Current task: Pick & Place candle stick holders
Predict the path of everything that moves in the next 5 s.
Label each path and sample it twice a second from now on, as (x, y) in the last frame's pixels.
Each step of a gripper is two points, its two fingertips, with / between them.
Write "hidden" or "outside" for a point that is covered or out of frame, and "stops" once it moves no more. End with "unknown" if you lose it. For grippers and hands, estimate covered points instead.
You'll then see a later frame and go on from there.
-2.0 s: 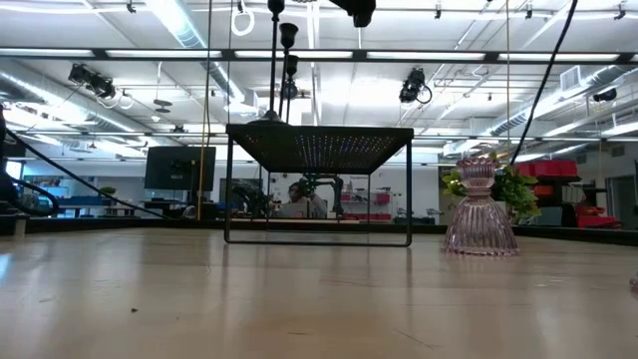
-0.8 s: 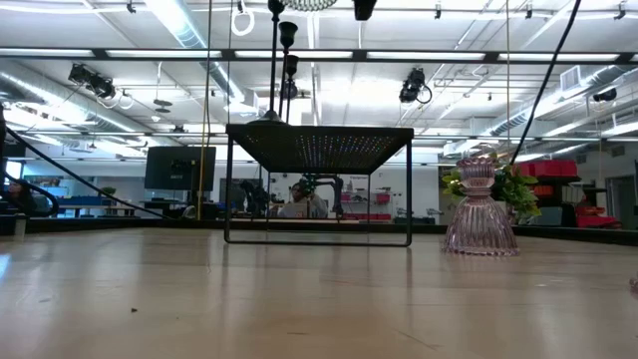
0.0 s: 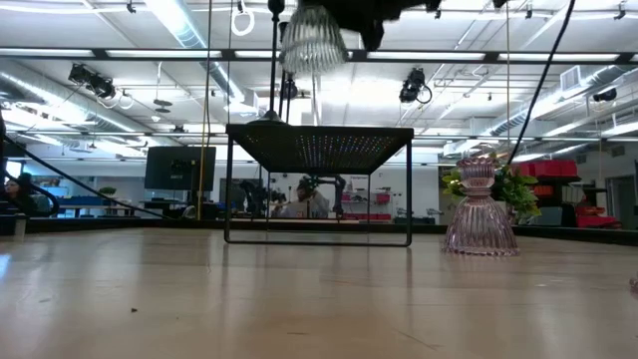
clear ribbed glass candlestick holder: (313, 29) (326, 49) (339, 69) (350, 90) (351, 117) (350, 134) (349, 138) hidden hidden hidden (348, 140)
robot's right gripper: outside/(299, 9) outside/(329, 7) (329, 44)/(332, 50) (346, 79)/(349, 84) (347, 103)/(350, 107) (339, 127)/(343, 130) (337, 131)/(342, 135) (334, 127)/(345, 136) (330, 124)/(346, 137) (337, 110)/(354, 122) (398, 58)/(399, 84)

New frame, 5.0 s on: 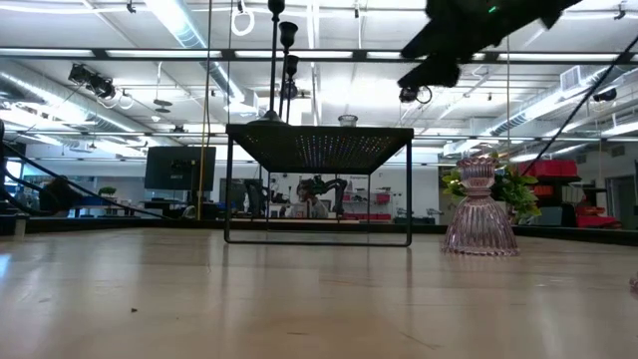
pink ribbed glass candlestick holder: (480, 207) (480, 207) (480, 207) (480, 207) (480, 207) (480, 207) (480, 207) (481, 206) (487, 187) (497, 106) (466, 40)
robot's right gripper: (398, 58)/(399, 84) (498, 38)/(482, 94) (523, 46)/(510, 96) (528, 96)/(526, 125) (505, 145)/(514, 170) (471, 170)/(488, 188) (449, 186)/(470, 198) (457, 194)/(463, 198) (459, 171)/(464, 178) (483, 89)/(484, 102) (450, 7)/(452, 18)

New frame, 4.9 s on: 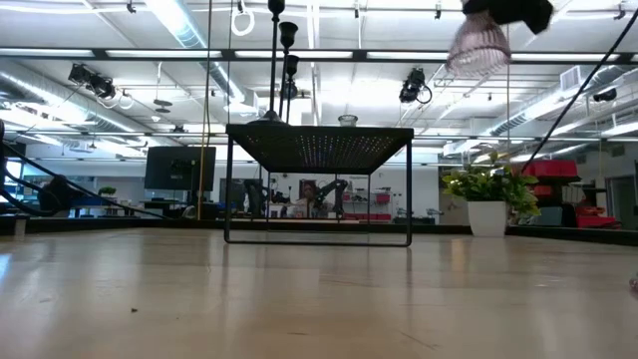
pink ribbed glass candlestick holder: (478, 34) (415, 62) (363, 88) (357, 101) (354, 112) (353, 117) (353, 122) stops
robot's right gripper: (462, 17)/(465, 27) (395, 27)/(399, 35) (353, 82)/(357, 87) (343, 95)/(347, 100) (344, 107)/(349, 112) (340, 120)/(345, 124) (342, 123)/(348, 127) (342, 125)/(351, 131) (339, 122)/(351, 130) (336, 117)/(352, 128) (367, 91)/(381, 104)

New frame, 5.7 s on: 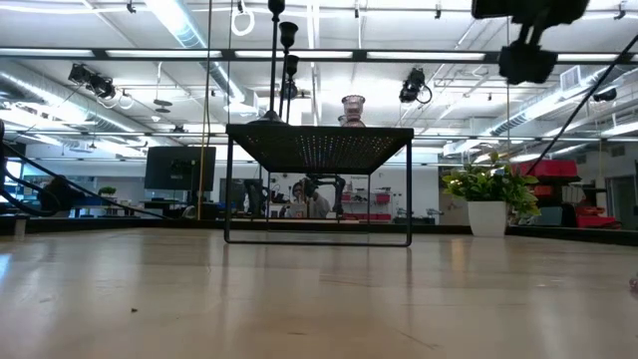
pink ribbed glass candlestick holder: (636, 285) (636, 285) (636, 285) (636, 285) (636, 286) (632, 271) (606, 190) (580, 110) (503, 100) (426, 91) (378, 86)
robot's right gripper: (529, 18)/(512, 84) outside/(581, 73) outside outside outside outside/(629, 241) (611, 176)/(590, 205) (520, 92)/(511, 121) (422, 48)/(423, 69) (375, 53)/(380, 66) (348, 72)/(353, 84)

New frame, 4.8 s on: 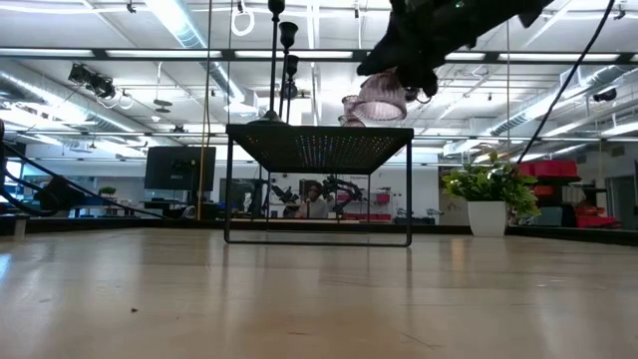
pink ribbed glass candlestick holder: (380, 85) (374, 88) (369, 92) (364, 96) (363, 98) stops
robot's right gripper: (358, 74)/(363, 85) (348, 74)/(352, 86) (339, 90)/(344, 101) (340, 90)/(346, 99) (331, 102)/(337, 110) (333, 102)/(339, 110) (330, 99)/(341, 111) (325, 90)/(336, 104) (325, 87)/(339, 103) (336, 37)/(348, 60) outside

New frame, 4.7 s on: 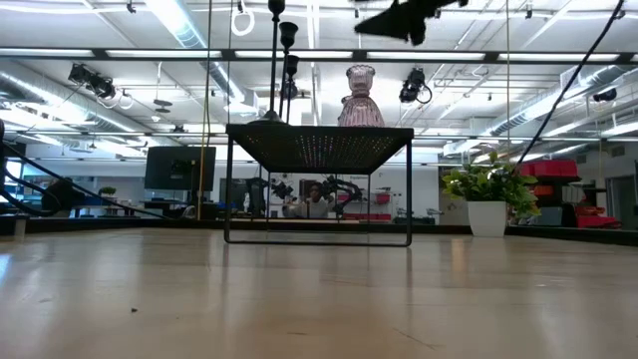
robot's left gripper: outside outside (188, 33)/(186, 25) (191, 83)/(192, 79) (195, 106)/(195, 104) (187, 137)/(186, 136) (187, 137)/(187, 133) (179, 86)/(178, 77) (170, 56)/(168, 44) stops
robot's right gripper: (346, 3)/(355, 33) outside outside/(450, 29) (457, 27)/(448, 57) (466, 85)/(458, 112) (467, 90)/(458, 115) (467, 91)/(459, 115) (490, 36)/(477, 70) outside/(512, 21) outside/(510, 27) (517, 56)/(491, 84)

